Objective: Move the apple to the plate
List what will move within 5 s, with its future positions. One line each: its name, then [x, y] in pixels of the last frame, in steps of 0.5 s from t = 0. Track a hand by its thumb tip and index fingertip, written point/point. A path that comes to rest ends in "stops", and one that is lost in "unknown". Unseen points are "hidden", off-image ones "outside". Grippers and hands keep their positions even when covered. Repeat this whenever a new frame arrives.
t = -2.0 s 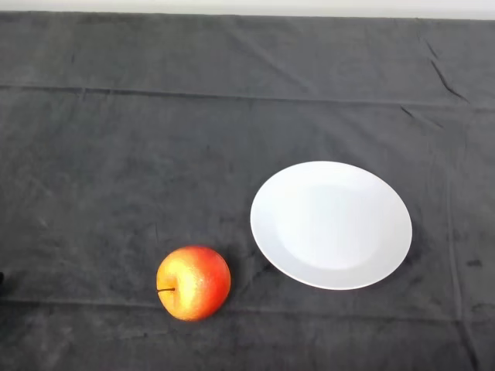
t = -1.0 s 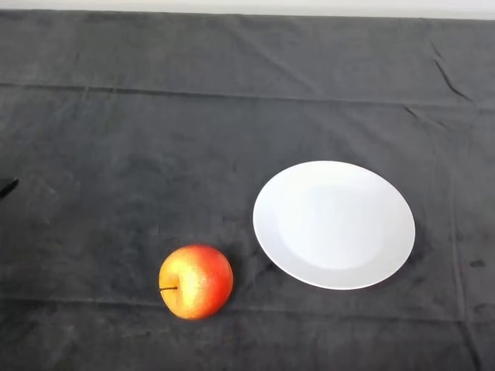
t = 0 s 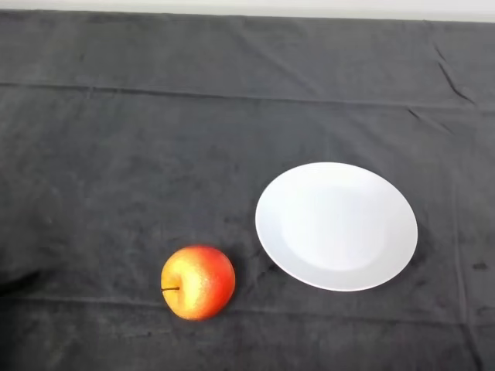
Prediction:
red and yellow apple: [195, 286] [195, 286] [195, 286] [195, 286] [195, 286] [195, 286] [195, 286] [195, 286] [195, 286] [195, 286] [203, 262]
black robot hand: [40, 273]/[0, 143] [76, 222]/[0, 89] [111, 236]/[0, 85] [153, 253]/[37, 91] [197, 257]/[109, 79] [228, 284]/[169, 96] [220, 304]/[187, 107] [215, 340]/[207, 148] [197, 359]/[198, 183] [196, 359]/[201, 185] [212, 305]/[227, 222]

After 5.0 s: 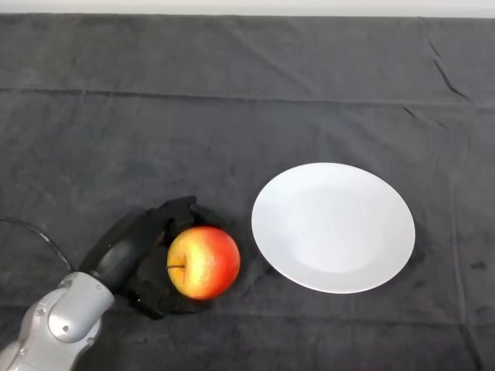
red and yellow apple: [203, 262] [189, 233] [205, 187] [254, 183] [287, 185] [319, 209] [331, 220] [327, 204] [324, 189] [317, 200] [326, 208]
black robot hand: [212, 305]/[227, 222] [198, 277]/[210, 192] [220, 231]/[221, 141] [269, 229]/[272, 137] [300, 230]/[305, 141] [329, 252]/[338, 167] [338, 264]/[353, 181] [335, 280]/[335, 138] [319, 280]/[312, 120] [284, 243]/[260, 84] [251, 219]/[207, 43]

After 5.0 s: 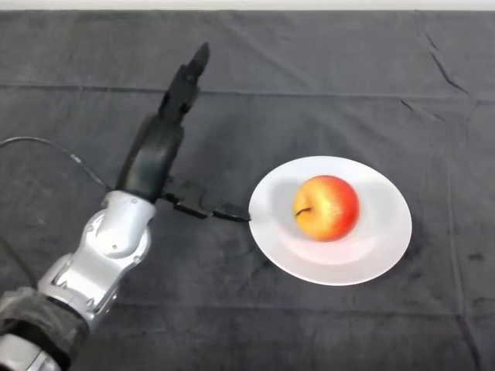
red and yellow apple: [326, 208] [327, 202] [316, 206] [329, 204] [312, 204] stops
black robot hand: [251, 219]/[207, 43] [207, 208]/[122, 35] [143, 196]/[13, 22] [73, 193]/[0, 39] outside outside outside outside outside outside outside

